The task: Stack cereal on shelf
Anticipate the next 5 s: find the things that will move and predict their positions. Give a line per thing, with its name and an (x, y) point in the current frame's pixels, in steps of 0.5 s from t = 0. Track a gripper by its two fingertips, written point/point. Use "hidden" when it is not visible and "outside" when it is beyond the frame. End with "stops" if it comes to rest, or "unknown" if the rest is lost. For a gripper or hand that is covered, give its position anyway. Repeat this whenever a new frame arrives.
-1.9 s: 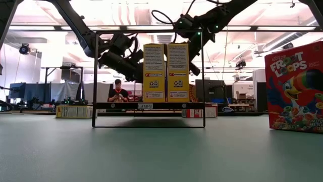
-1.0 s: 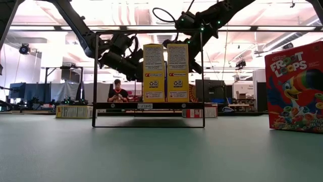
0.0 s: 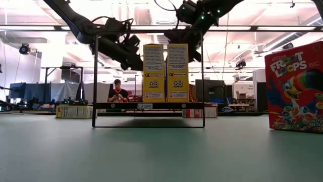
robot's left gripper: (151, 70)/(151, 70) (152, 73)/(152, 73) (156, 76)/(156, 76) (157, 80)/(157, 80) (157, 79)/(157, 79) (155, 81)/(155, 81) (154, 82)/(154, 82) (154, 83)/(154, 83) (154, 83)/(154, 83) (154, 83)/(154, 83) (152, 87)/(152, 87)
robot's right gripper: (166, 63)/(175, 68) (176, 66)/(177, 66) (179, 76)/(179, 76) (176, 77)/(177, 77) (177, 78)/(177, 78) (183, 79)/(183, 79) (171, 61)/(171, 61) (166, 65)/(166, 65) (167, 71)/(168, 71) (166, 70)/(166, 70) (163, 63)/(163, 63)

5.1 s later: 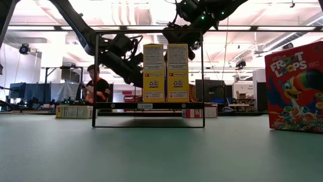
red and white cereal box: (200, 111) (200, 111) (200, 111) (200, 111) (200, 111) (200, 111) (200, 111) (200, 111) (200, 111) (200, 111) (209, 111)
robot's left gripper: (152, 89)/(152, 89) (157, 90)/(157, 90) (161, 91)/(161, 91) (160, 89)/(160, 89) (163, 84)/(163, 84) (162, 85)/(162, 85) (157, 71)/(157, 71) (152, 58)/(152, 58) stops
robot's right gripper: (162, 62)/(163, 62) (162, 62)/(162, 62) (163, 63)/(163, 63) (168, 66)/(168, 66) (172, 59)/(172, 59) (174, 63)/(175, 63) (196, 80)/(196, 80) (209, 103)/(209, 103) (211, 107)/(212, 107) (200, 98)/(200, 98) (208, 112)/(208, 112)

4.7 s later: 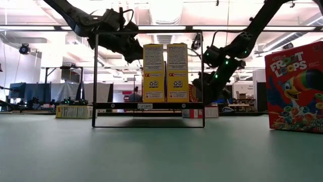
red and white cereal box: (200, 111) (214, 112) (230, 113) stops
robot's left gripper: (153, 57)/(153, 57) (154, 56)/(154, 56) (152, 32)/(152, 32) (154, 9)/(154, 9) outside outside outside outside outside outside outside
robot's right gripper: (201, 107)/(201, 107) (211, 111)/(211, 111) (227, 104)/(227, 104) (242, 84)/(242, 84) (243, 84)/(243, 84) (245, 65)/(245, 66) (245, 80)/(246, 80) (251, 31)/(251, 32) (309, 24)/(309, 25) (301, 35)/(305, 44) (287, 56)/(295, 62)

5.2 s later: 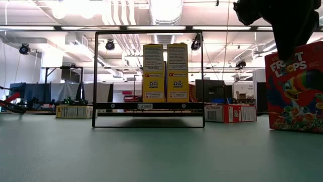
red Froot Loops cereal box: (298, 88) (299, 83) hidden hidden hidden (160, 7) (153, 30) (151, 55) (150, 71) (151, 78) (152, 82)
robot's right gripper: (287, 61)/(293, 66) (290, 64)/(293, 67) (289, 22)/(290, 30) outside outside outside/(175, 1) (157, 20)/(161, 23) (151, 40)/(155, 42) (150, 56)/(155, 57) (150, 63)/(155, 64) (148, 69)/(154, 70)

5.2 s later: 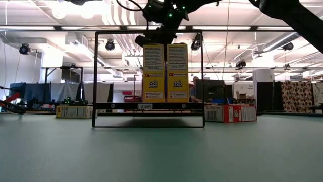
robot's left gripper: outside outside outside (129, 9)/(129, 9) (137, 49)/(137, 49) (142, 72)/(142, 72) (149, 73)/(149, 73) (141, 67)/(141, 67) (139, 78)/(139, 78) (148, 80)/(148, 80) (147, 86)/(147, 86)
robot's right gripper: (148, 69)/(155, 70) (148, 65)/(156, 67) (157, 46)/(163, 49) (171, 48)/(173, 51) (185, 46)/(186, 48) (185, 44)/(186, 45) (186, 46)/(186, 46) (187, 48)/(187, 49) (188, 51)/(189, 51) stops

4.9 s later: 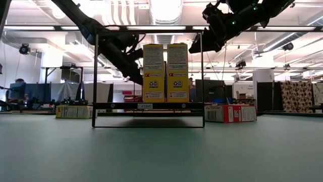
robot's left gripper: (147, 86)/(147, 86) (151, 82)/(151, 82) (146, 86)/(146, 86) (152, 81)/(152, 81) (153, 80)/(153, 80) (150, 79)/(150, 79) (144, 78)/(144, 78) (148, 75)/(148, 75) (146, 75)/(146, 75) (151, 79)/(151, 79) (152, 77)/(152, 77)
robot's right gripper: (189, 52)/(189, 52) (189, 52)/(189, 52) (189, 52)/(189, 52) (189, 52)/(189, 52) (189, 52)/(189, 52) (191, 55)/(191, 55) (194, 61)/(194, 62) (186, 69)/(186, 69) (171, 77)/(171, 77) stops

